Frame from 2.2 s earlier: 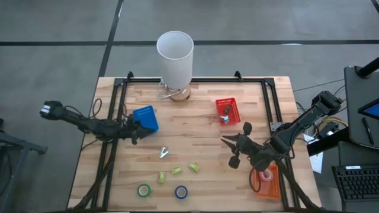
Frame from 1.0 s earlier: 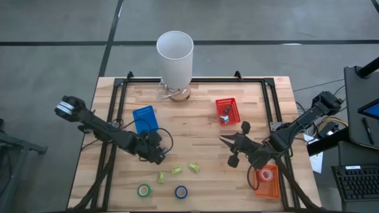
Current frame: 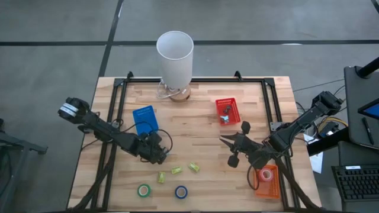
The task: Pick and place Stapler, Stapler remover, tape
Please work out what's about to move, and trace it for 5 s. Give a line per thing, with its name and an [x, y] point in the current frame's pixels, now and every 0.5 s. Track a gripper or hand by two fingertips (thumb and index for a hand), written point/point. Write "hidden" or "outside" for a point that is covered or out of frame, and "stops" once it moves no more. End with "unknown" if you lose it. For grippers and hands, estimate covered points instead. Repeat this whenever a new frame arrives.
light teal staple remover: [165, 152] [168, 150] [180, 147] [190, 146] [194, 148] [197, 151] [197, 151] [197, 151] hidden hidden hidden
robot's left gripper: [161, 147]/[163, 150] [164, 147]/[164, 148] [181, 145]/[181, 145] [187, 142]/[187, 142] [194, 147]/[194, 147] [195, 149]/[195, 149] [195, 149]/[195, 149] [195, 147]/[195, 149] [194, 142]/[195, 149] stops
robot's right gripper: [220, 139]/[221, 137] [220, 139]/[221, 137] [220, 139]/[221, 137] [211, 155]/[211, 152] [202, 159]/[203, 149] [202, 159]/[202, 152] [202, 159]/[202, 156] [202, 157]/[202, 157] [208, 145]/[208, 145] [222, 119]/[222, 119] [230, 117]/[230, 117]

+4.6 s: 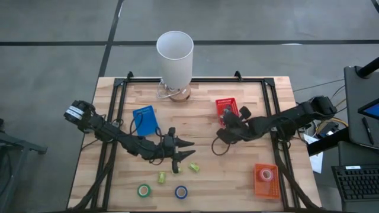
robot's left gripper: [194, 144]/[195, 150] [194, 144]/[195, 150] [192, 146]/[194, 152] [191, 153]/[191, 159] [192, 158]/[191, 165] [197, 163]/[195, 171] [196, 162]/[194, 170] [195, 162]/[194, 169] [195, 160]/[195, 168] [196, 160]/[195, 165] [191, 152]/[191, 157]
robot's right gripper: [225, 118]/[225, 118] [230, 117]/[230, 117] [232, 118]/[232, 118] [227, 120]/[229, 118] [219, 130]/[222, 126] [218, 136]/[220, 133] stops

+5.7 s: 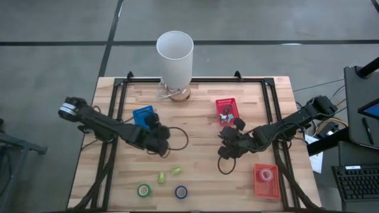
small green staple box: hidden hidden [143, 114] [143, 115] [144, 118] hidden hidden [146, 121] stops
robot's left gripper: [164, 126]/[166, 131] [148, 116]/[151, 120] [138, 112]/[142, 114] [142, 115]/[146, 116] [143, 117]/[147, 118] [145, 115]/[151, 117] [167, 128]/[170, 134] [175, 157]/[175, 165] [177, 165]/[178, 172] [177, 166]/[178, 173] [177, 163]/[178, 169]

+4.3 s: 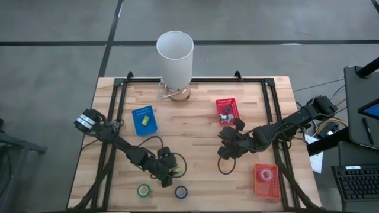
small green staple box: [176, 170] [176, 170] [176, 167] [169, 155] [155, 137] [144, 121] [144, 116] [145, 117] [146, 117] hidden hidden
robot's left gripper: [177, 166]/[178, 174] [177, 163]/[178, 171] [177, 164]/[178, 168] [170, 151]/[172, 156] [154, 131]/[157, 135] [140, 118]/[144, 120] [141, 114]/[145, 115] [143, 116]/[147, 118] [144, 115]/[149, 117] [143, 115]/[148, 117] [156, 134]/[160, 137]

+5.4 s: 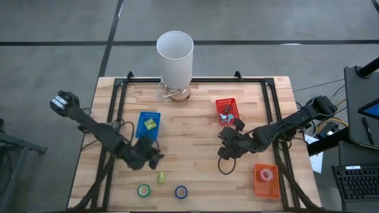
small green staple box: [161, 177] [161, 177] hidden hidden hidden hidden [161, 175] [162, 174] [162, 173] hidden [159, 159]
robot's left gripper: [161, 152]/[164, 156] [159, 172]/[163, 176] [160, 174]/[164, 177] [162, 172]/[167, 176] [161, 168]/[165, 172] [160, 168]/[166, 173] [160, 169]/[166, 175] [160, 165]/[165, 173] [158, 163]/[161, 171] [158, 162]/[160, 167] [160, 154]/[162, 159]

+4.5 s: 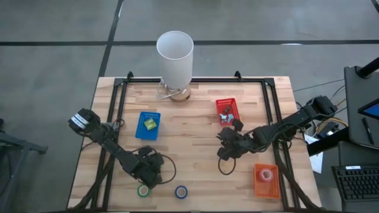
small green staple box: hidden [159, 159] hidden hidden hidden hidden hidden hidden [149, 122] stops
hand on the right: outside outside outside outside [45, 124]/[47, 130] [76, 57]/[81, 56] outside outside outside outside outside
robot's left gripper: [158, 162]/[160, 167] [160, 154]/[162, 159] [153, 125]/[156, 129] [149, 117]/[153, 120] [147, 118]/[151, 121] [148, 117]/[152, 120] [148, 115]/[154, 120] [165, 126]/[168, 133] [178, 164]/[177, 173] [183, 182]/[182, 191] [182, 179]/[182, 188]

